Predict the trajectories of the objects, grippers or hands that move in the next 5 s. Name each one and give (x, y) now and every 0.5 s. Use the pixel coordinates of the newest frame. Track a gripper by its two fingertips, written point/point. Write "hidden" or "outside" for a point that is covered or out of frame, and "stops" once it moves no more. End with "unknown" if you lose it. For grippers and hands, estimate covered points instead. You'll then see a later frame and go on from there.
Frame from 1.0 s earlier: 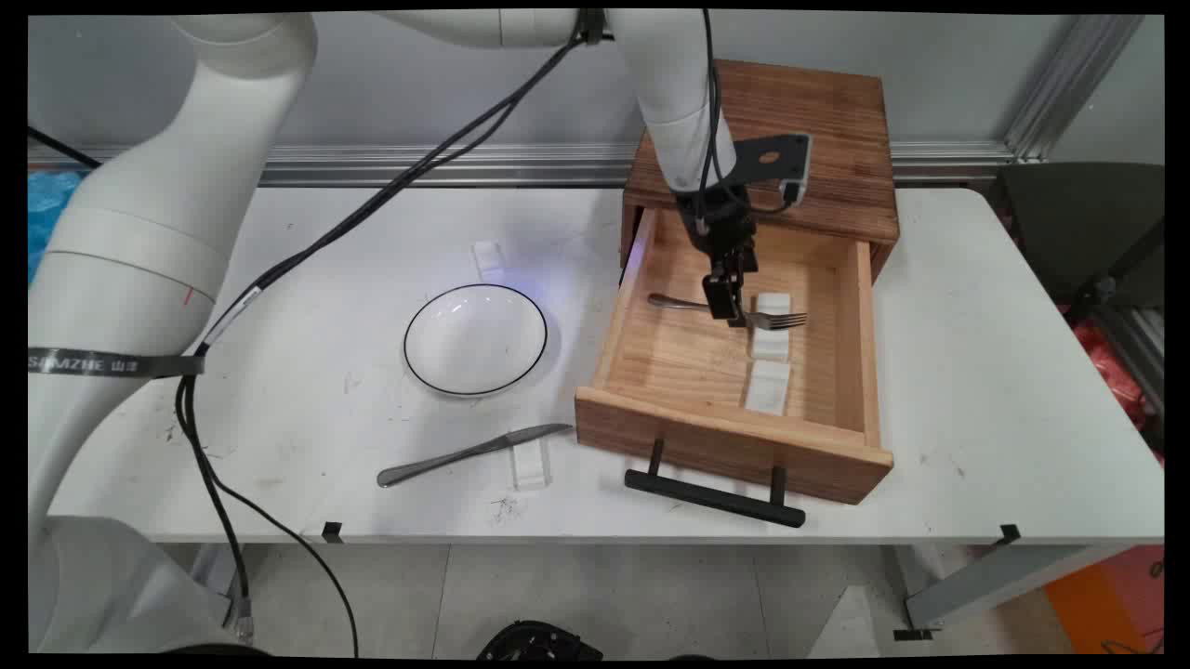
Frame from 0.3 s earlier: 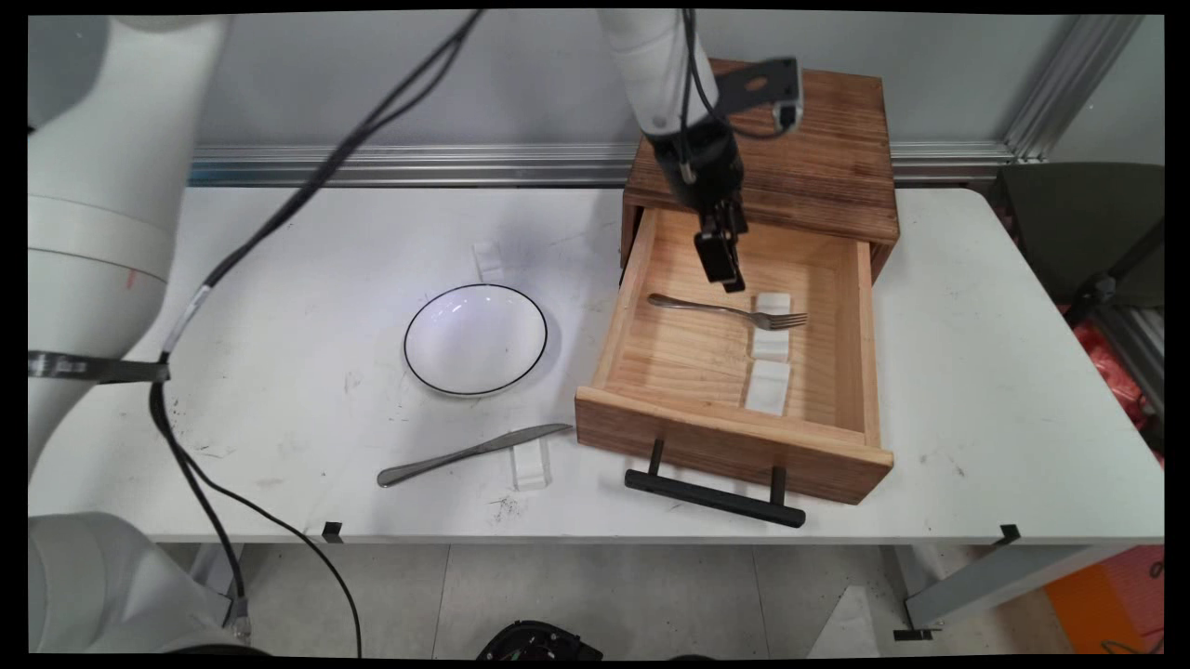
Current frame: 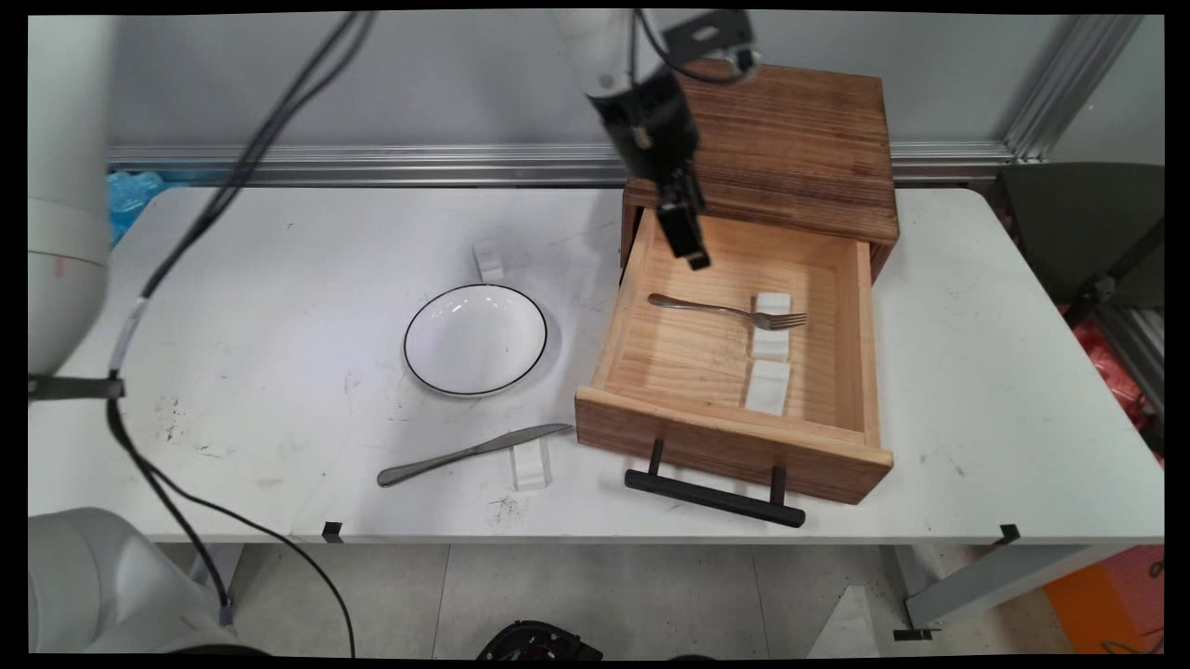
gripper: (699, 266)/(705, 232) (591, 269)/(595, 235) (474, 314)/(478, 279) (414, 376)/(416, 340) (368, 433)/(367, 396) (406, 461)/(403, 421) (434, 478)/(427, 437) (451, 486)/(440, 444) (456, 481)/(445, 445) (453, 469)/(445, 444) (450, 457)/(446, 442)

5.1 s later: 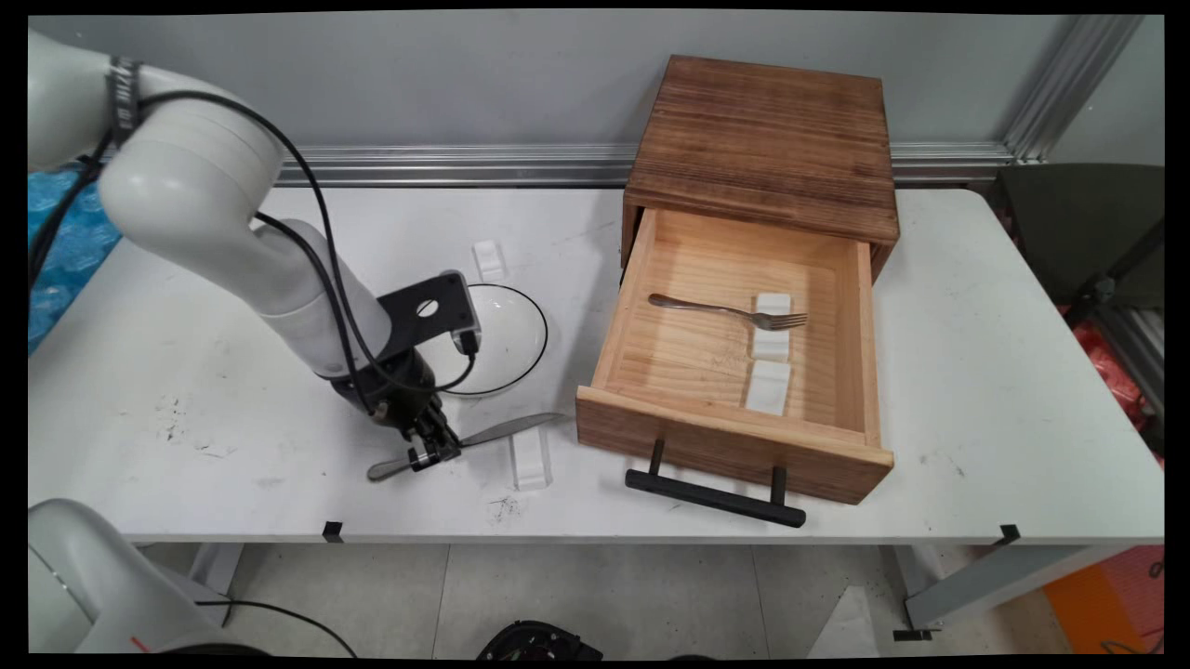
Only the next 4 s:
table knife: (467, 442) (449, 421) (446, 374) (505, 304) (585, 290) (668, 291) (741, 297) (746, 333) (739, 357)
gripper: (450, 455)/(446, 442) (434, 433)/(431, 421) (430, 386)/(428, 374) (485, 314)/(484, 303) (563, 298)/(562, 287) (644, 297)/(645, 286) (715, 300)/(717, 289) (720, 335)/(722, 322) (714, 359)/(718, 346)

